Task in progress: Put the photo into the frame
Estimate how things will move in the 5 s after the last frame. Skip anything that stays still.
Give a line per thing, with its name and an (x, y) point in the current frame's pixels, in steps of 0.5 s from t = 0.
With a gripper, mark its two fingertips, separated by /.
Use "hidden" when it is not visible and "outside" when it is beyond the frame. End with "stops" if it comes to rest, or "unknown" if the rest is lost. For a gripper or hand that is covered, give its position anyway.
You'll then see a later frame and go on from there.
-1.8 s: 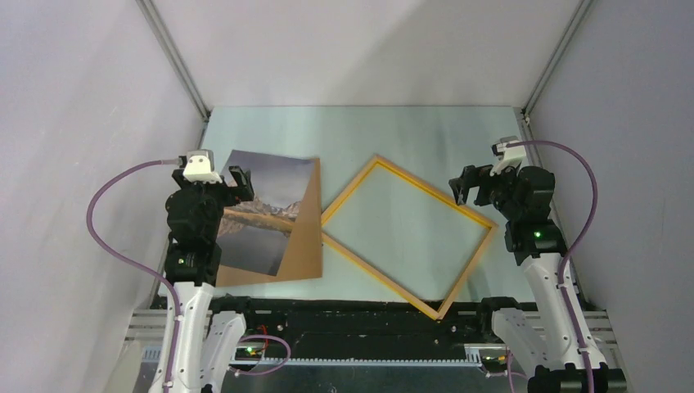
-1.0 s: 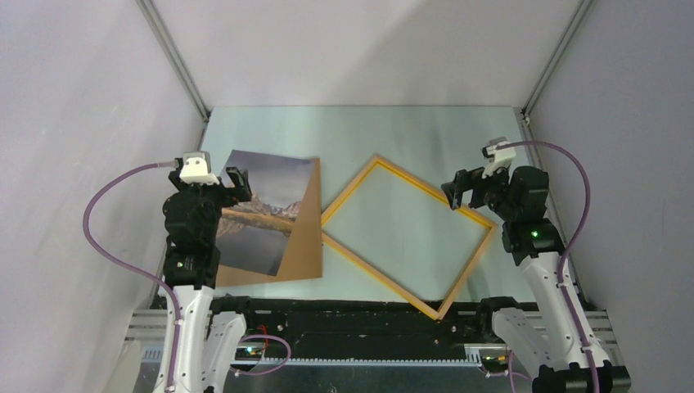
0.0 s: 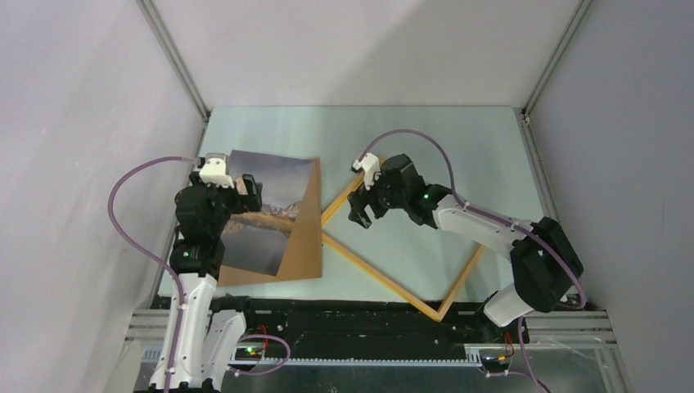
yellow wooden frame: (408, 231) (408, 231) (408, 233) (409, 220) (411, 206) (430, 197) (438, 190) (442, 184) (440, 185) (438, 187) (436, 190)
landscape photo: (254, 211) (254, 211) (254, 211) (254, 206) (254, 201) (257, 195) stops
brown backing board: (268, 221) (268, 221) (268, 221) (270, 215) (273, 208) (281, 199) stops
clear plastic sheet: (268, 220) (268, 220) (268, 220) (271, 214) (274, 208) (283, 200) stops
robot's right gripper: (350, 217)/(365, 198) (352, 264)/(361, 243) (354, 269)/(361, 253) (356, 261)/(359, 253) (361, 235)/(364, 231) (376, 214)/(380, 211) (390, 192)/(395, 191) (384, 173)/(390, 172) (380, 176)/(386, 175) (367, 181)/(386, 178) (344, 184)/(367, 173)

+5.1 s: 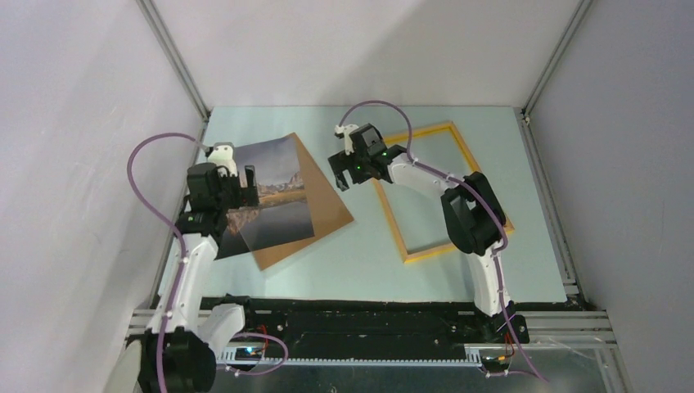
landscape photo: (257, 195) (257, 195) (257, 195) (258, 195) (266, 194) (272, 192) (277, 191) (281, 189) stops
clear plastic sheet: (283, 200) (283, 200) (283, 200) (283, 200) (287, 200) (291, 200) (294, 200) stops
robot's left gripper: (221, 189)/(253, 188) (205, 205)/(234, 196) (208, 227)/(234, 214) (211, 227)/(235, 214) (221, 225)/(243, 212) (238, 219)/(261, 209) (232, 211)/(258, 202) (247, 212)/(272, 203) (251, 218)/(275, 208) (254, 218)/(277, 208) (257, 215)/(280, 205)
robot's right gripper: (340, 184)/(362, 172) (321, 186)/(342, 174) (321, 191)/(341, 185) (316, 193)/(335, 189) (324, 193)/(342, 192) (335, 196)/(352, 195) (339, 194)/(356, 193) (339, 194)/(355, 193) (338, 193)/(355, 193) (336, 191)/(351, 192) (340, 187)/(352, 192)

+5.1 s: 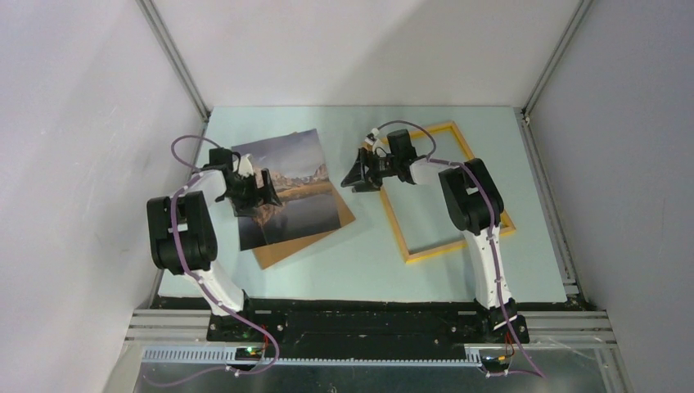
clear plastic sheet: (300, 200) (304, 196) (314, 182) (336, 144) (352, 116) (336, 136) (334, 148) (338, 154) (341, 157) stops
robot's left gripper: (259, 214)/(282, 205) (267, 212)/(289, 204) (265, 197)/(287, 190) (270, 132)/(293, 125) (306, 105)/(328, 97) (325, 133)/(342, 114) (331, 148)/(345, 125) (335, 157)/(347, 137) (342, 153)/(347, 145) (346, 151)/(347, 149) (346, 156)/(346, 156)
robot's right gripper: (342, 186)/(352, 191) (346, 194)/(348, 195) (356, 171)/(356, 171) (387, 139)/(387, 139) (413, 120)/(413, 120) (393, 149)/(393, 149) (372, 164)/(372, 164) (362, 173)/(362, 173) (360, 172)/(360, 172) (359, 172)/(360, 171) (341, 190)/(362, 169)

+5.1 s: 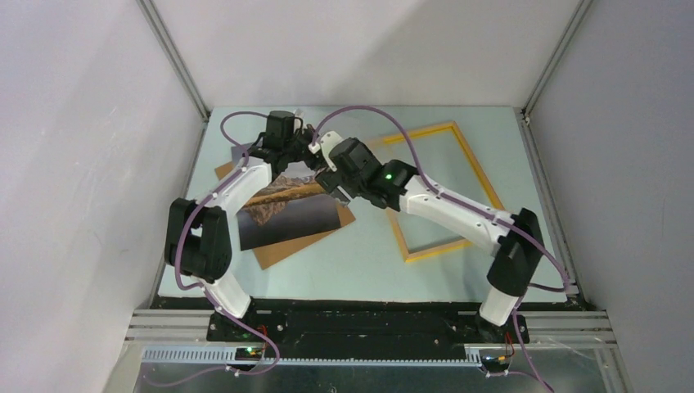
yellow wooden frame: (436, 190) (436, 190) (436, 190) (435, 190) (431, 187) (421, 178) (411, 192) (411, 197) (419, 204) stops
clear plastic sheet: (347, 158) (363, 159) (376, 159) (381, 154) (383, 152) (385, 151) (392, 153) (399, 157) (408, 162) (410, 164) (415, 166)
robot's left gripper: (345, 156)/(345, 156) (337, 152)/(337, 152) (338, 151)/(338, 151) (338, 144)/(338, 144) (337, 143)/(337, 143) (340, 141)/(340, 141) (348, 143)/(348, 143) (358, 150)/(358, 150) (368, 155)/(368, 155) (369, 156)/(369, 156) (377, 151)/(377, 151)
robot's right gripper: (341, 189)/(362, 167) (405, 139)/(435, 129) (464, 158)/(489, 158) (474, 182)/(495, 182) (482, 185)/(485, 185) (472, 191)/(472, 191) (462, 204)/(462, 204) (463, 207)/(463, 207) (474, 215)/(474, 215) (473, 215)/(476, 215) (477, 202)/(497, 206)

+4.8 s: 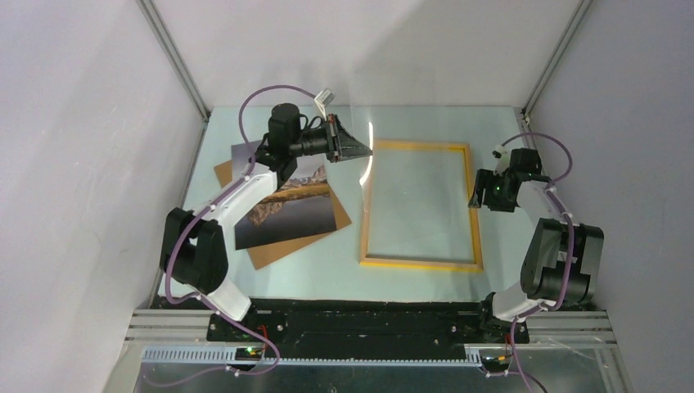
clear plastic sheet: (412, 163) (421, 174) (423, 185) (421, 196) stops
robot's left gripper: (372, 152)/(372, 152) (392, 158)/(392, 158) (398, 170)/(398, 170) (393, 189)/(393, 189) (386, 188)/(386, 188) stops
robot's right gripper: (471, 205)/(490, 208) (498, 195)/(518, 201) (502, 198)/(521, 205) (496, 199)/(515, 206) (488, 200)/(507, 206) (483, 201)/(502, 206) (482, 202)/(500, 207) (481, 203)/(500, 207) (480, 203)/(499, 208) (471, 206)/(489, 210) (469, 211)/(483, 214)

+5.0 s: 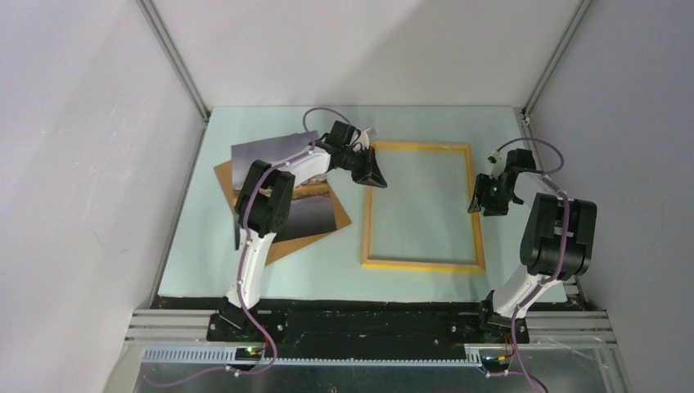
robot's left gripper: (386, 186)/(387, 186) (385, 190)/(390, 188) (384, 191)/(391, 189) (382, 196)/(389, 194) (383, 200)/(385, 200) (385, 201)/(388, 200) (386, 205)/(394, 202) (385, 206)/(397, 202) (383, 206)/(400, 200) (376, 204)/(398, 198) (370, 204)/(393, 199)

